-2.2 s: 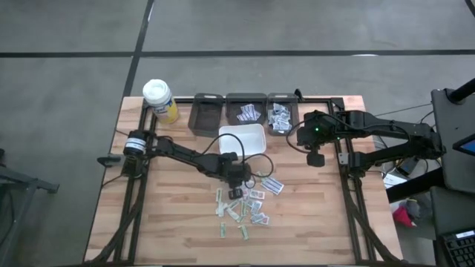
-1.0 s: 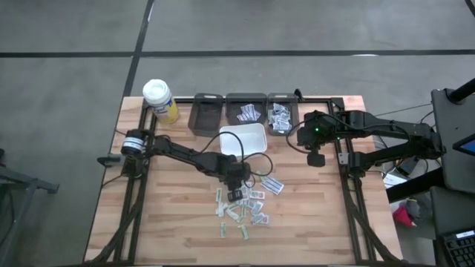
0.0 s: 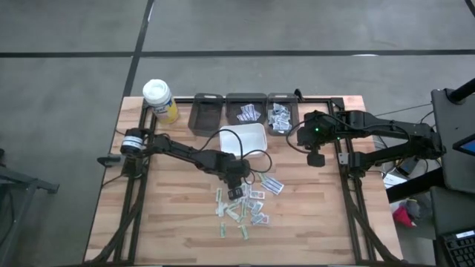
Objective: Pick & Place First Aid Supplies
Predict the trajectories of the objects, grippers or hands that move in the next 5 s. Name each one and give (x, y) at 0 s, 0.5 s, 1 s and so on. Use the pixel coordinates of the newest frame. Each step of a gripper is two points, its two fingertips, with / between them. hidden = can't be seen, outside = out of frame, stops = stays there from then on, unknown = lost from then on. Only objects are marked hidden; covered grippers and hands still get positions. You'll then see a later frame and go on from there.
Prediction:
robot's left gripper: (242, 180)/(243, 183) (242, 174)/(244, 181) (240, 177)/(242, 183) (241, 177)/(243, 183) (244, 181)/(244, 181) (245, 177)/(245, 177) (243, 188)/(243, 188) (241, 196)/(242, 196) (238, 192)/(241, 194) stops

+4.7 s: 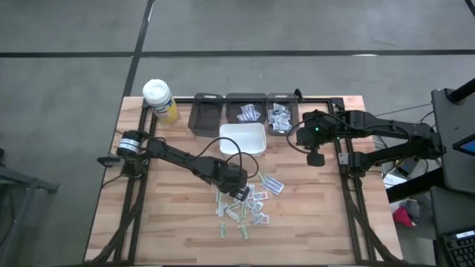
robot's left gripper: (236, 191)/(240, 193) (236, 192)/(240, 193) (238, 195)/(241, 196) (239, 194)/(239, 194) (240, 192)/(240, 192) (238, 193)/(238, 193) (232, 193)/(232, 193) (229, 190)/(229, 190) (240, 185)/(240, 185) (248, 187)/(249, 188) (246, 191)/(250, 194)

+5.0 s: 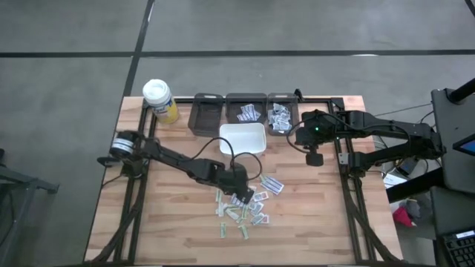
blue-striped bandage packet: (240, 197) hidden hidden hidden hidden hidden hidden (240, 194) hidden hidden (249, 114)
robot's left gripper: (246, 190)/(250, 193) (237, 192)/(240, 196) (237, 187)/(241, 191) (237, 186)/(241, 190) (238, 189)/(242, 193) (239, 190)/(241, 192) (240, 190)/(240, 190) (243, 190)/(243, 190) (234, 179)/(234, 179) (239, 134)/(239, 134) (246, 97)/(246, 97)

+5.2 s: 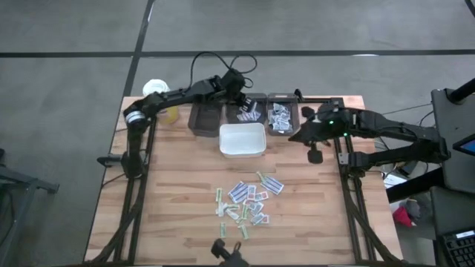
robot's left gripper: (245, 97)/(245, 97) (245, 103)/(246, 104) (254, 110)/(257, 113) (260, 162)/(261, 169) (252, 181)/(253, 187) (248, 181)/(249, 187) (250, 181)/(251, 187) (248, 181)/(249, 187) (248, 182)/(249, 186) (248, 187)/(248, 187) (250, 184)/(250, 184)
robot's right gripper: (288, 141)/(288, 141) (296, 134)/(296, 134) (295, 134)/(295, 134) (299, 137)/(299, 137) (311, 133)/(311, 133) (311, 144)/(311, 144) stops

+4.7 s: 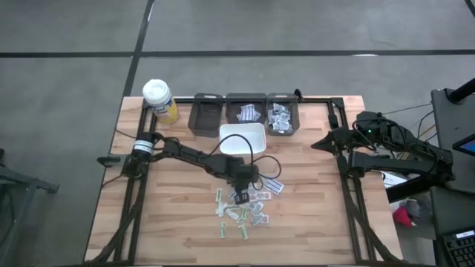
blue-striped bandage packet: (240, 192) hidden hidden hidden hidden (247, 111) stops
robot's left gripper: (250, 185)/(250, 185) (246, 182)/(246, 182) (249, 170)/(249, 170) (255, 131)/(255, 131) (241, 95)/(241, 95) (240, 94)/(240, 94) (241, 102)/(241, 102) (250, 103)/(255, 105) (257, 158)/(260, 163) (246, 177)/(251, 182) (244, 180)/(248, 185)
robot's right gripper: (311, 147)/(311, 147) (311, 147)/(311, 147) (311, 147)/(311, 147) (311, 147)/(311, 147) (311, 143)/(311, 143) (322, 137)/(322, 137) (326, 140)/(326, 140) (326, 140)/(326, 140) (328, 141)/(328, 141) (333, 143)/(333, 143) (340, 142)/(340, 142)

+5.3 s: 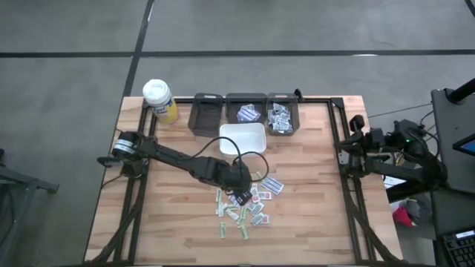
robot's left gripper: (241, 181)/(246, 187) (241, 182)/(246, 187) (242, 182)/(247, 188) (241, 184)/(245, 189) (242, 183)/(246, 189) (242, 183)/(247, 188) (240, 182)/(245, 187) (239, 184)/(245, 188) (236, 188)/(242, 192) (237, 189)/(238, 189) (241, 167)/(241, 167)
robot's right gripper: (334, 145)/(334, 145) (332, 143)/(332, 143) (323, 147)/(323, 147) (314, 148)/(314, 148) (304, 152)/(304, 152) (302, 154)/(302, 153) stops

